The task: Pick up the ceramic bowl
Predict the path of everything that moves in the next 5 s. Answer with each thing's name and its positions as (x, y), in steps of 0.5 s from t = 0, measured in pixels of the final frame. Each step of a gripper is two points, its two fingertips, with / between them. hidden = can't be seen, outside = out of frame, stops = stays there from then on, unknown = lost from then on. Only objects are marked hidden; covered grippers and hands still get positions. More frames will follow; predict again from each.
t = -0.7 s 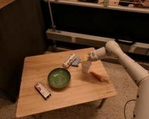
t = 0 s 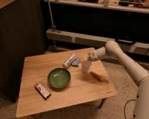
robot's right gripper: (78, 60)/(81, 61) (78, 60)/(81, 61) (78, 60)/(81, 61) (75, 60)/(79, 60) (66, 63)/(72, 63) (74, 69)/(79, 69) (71, 69)/(82, 71) (67, 72)/(77, 74) (66, 74)/(73, 75) (66, 75)/(73, 76) (66, 75)/(70, 75)

